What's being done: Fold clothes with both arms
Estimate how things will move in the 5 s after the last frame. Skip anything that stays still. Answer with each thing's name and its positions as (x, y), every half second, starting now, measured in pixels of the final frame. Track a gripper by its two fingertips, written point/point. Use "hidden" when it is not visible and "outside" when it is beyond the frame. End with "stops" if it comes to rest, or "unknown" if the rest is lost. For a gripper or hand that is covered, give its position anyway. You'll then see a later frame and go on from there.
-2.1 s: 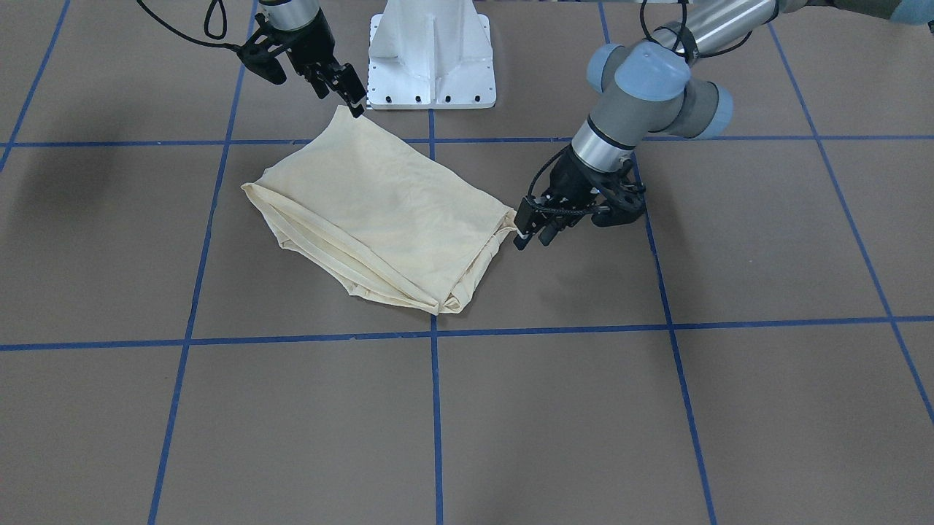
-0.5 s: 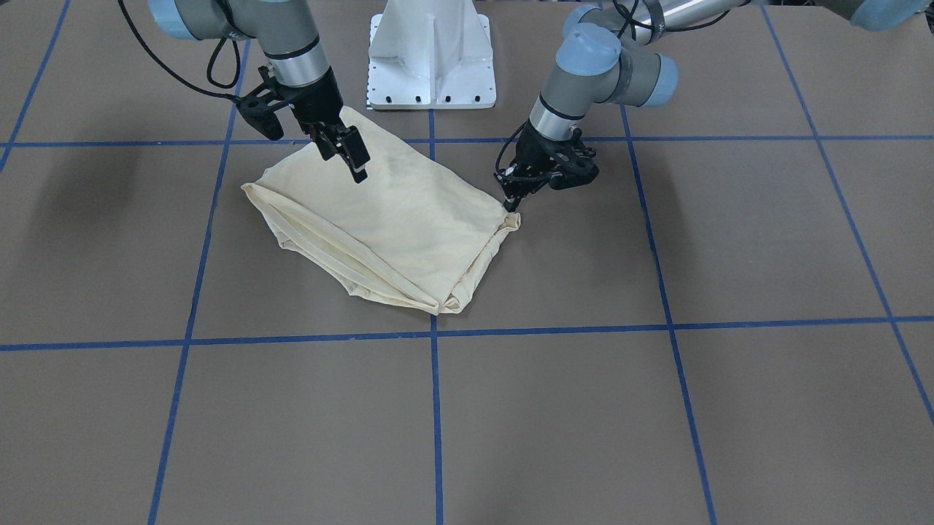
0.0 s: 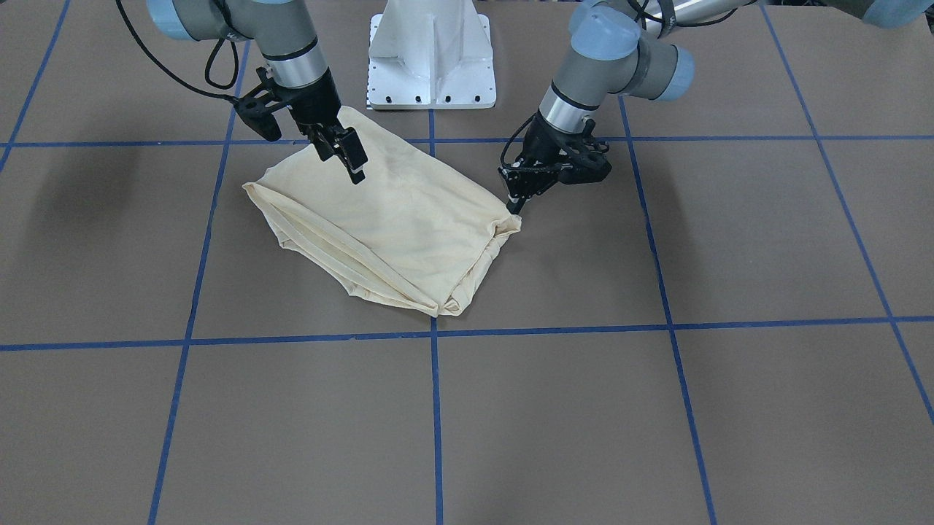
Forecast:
cream shirt: (384, 216) (407, 240) (430, 263) (454, 287) stops
robot's left gripper: (511, 214)/(511, 214) (542, 298)/(542, 298) (548, 374)/(548, 374) (561, 379)/(536, 381) (566, 367)/(538, 369) (567, 366)/(538, 368) (567, 366)/(538, 368) (568, 366)/(538, 368) (568, 366)/(539, 368) (570, 365)/(540, 368) (571, 339)/(543, 340)
robot's right gripper: (359, 181)/(329, 160) (356, 184)/(326, 162) (354, 189)/(325, 167) (376, 190)/(347, 169) (396, 196)/(374, 172) (397, 201)/(377, 178) (393, 201)/(374, 178) (393, 200)/(374, 179) (390, 195)/(384, 189) (391, 189)/(390, 188) (386, 184)/(385, 184)

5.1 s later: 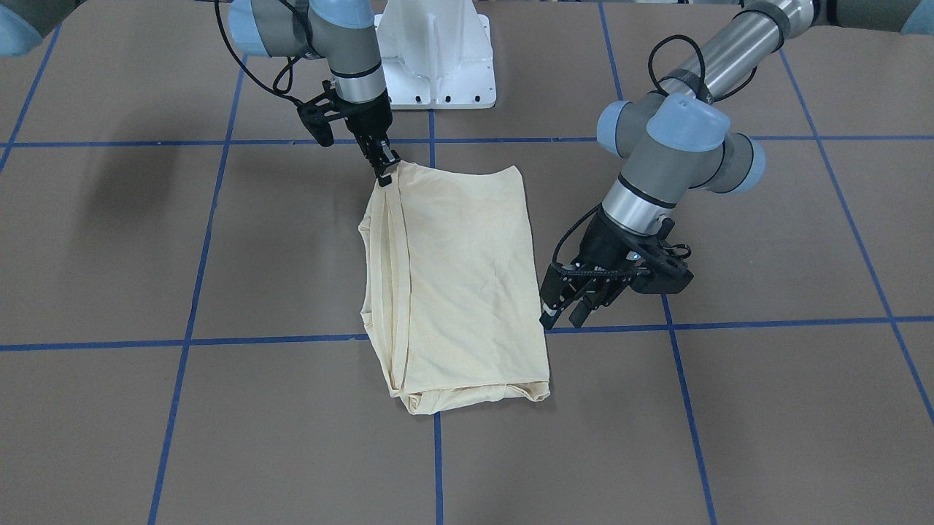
cream shirt: (454, 287) (453, 287) (452, 286) (451, 286) (451, 286) (450, 278) (446, 254) (442, 230) (437, 210) (432, 198) (429, 197)
robot's left gripper: (571, 329)/(543, 330) (560, 229)/(535, 231) (532, 178)/(507, 182) (522, 172)/(500, 176) (516, 168)/(497, 171) (509, 170)/(502, 171) (503, 165)/(503, 165) (494, 115)/(493, 115) (492, 90)/(492, 90) stops
robot's right gripper: (385, 184)/(385, 183) (382, 177)/(382, 177) (382, 176)/(382, 175) (383, 175)/(382, 175) (383, 175)/(382, 175) (383, 175)/(382, 174) (382, 175)/(382, 174) (372, 148)/(372, 147) (363, 110)/(362, 110) (366, 93)/(366, 93) (367, 90)/(366, 90)

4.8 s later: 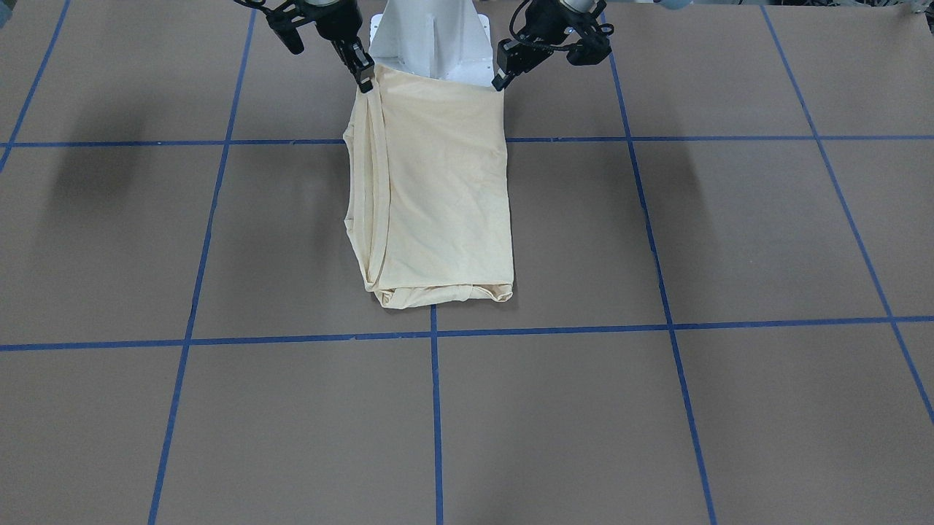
cream shirt: (429, 191) (430, 206) (430, 222) (432, 235) (435, 245) (439, 251) (439, 256) (437, 262) stops
robot's left gripper: (495, 90)/(495, 90) (493, 85)/(492, 86) (501, 135)/(500, 135) (509, 213)/(509, 213) (526, 251)/(525, 251) (526, 274)/(526, 274) (550, 313)/(538, 317) (570, 323)/(544, 329) (594, 321)/(565, 323) (645, 317)/(621, 317) (667, 310)/(643, 308)
robot's right gripper: (367, 90)/(367, 90) (364, 101)/(363, 101) (366, 157)/(366, 157) (370, 210)/(370, 210) (362, 246)/(362, 245) (372, 277)/(371, 276) (382, 329)/(370, 314) (370, 368)/(341, 330) (357, 329)/(327, 294) (397, 278)/(369, 254) (409, 254)/(407, 253)

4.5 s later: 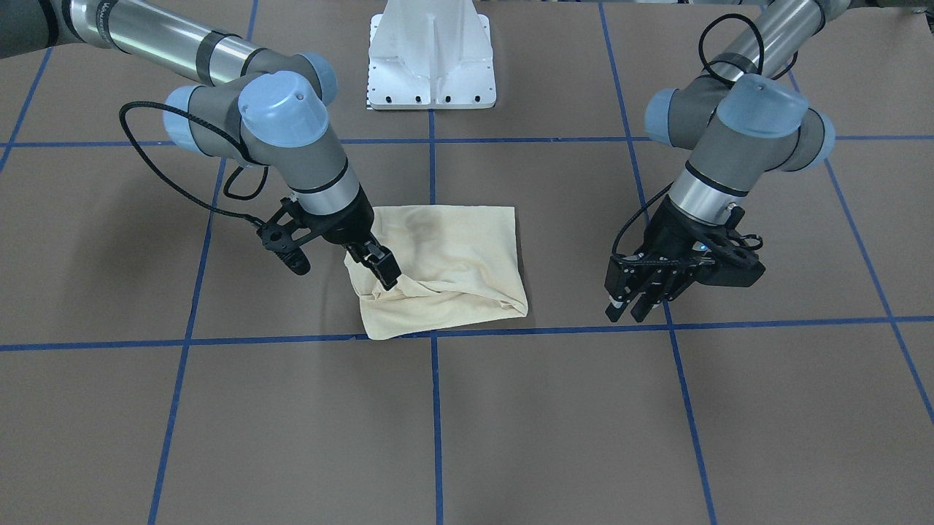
robot's left gripper: (646, 317)/(623, 316) (667, 310)/(643, 308) (669, 309)/(645, 308) (671, 310)/(647, 309) (719, 309)/(693, 305) (860, 297)/(829, 288) outside outside outside outside outside
robot's right gripper: (398, 277)/(371, 253) (409, 254)/(408, 254) (408, 302)/(408, 302) (369, 353)/(369, 353) (260, 366)/(260, 366) (54, 315)/(54, 315) outside outside outside outside outside

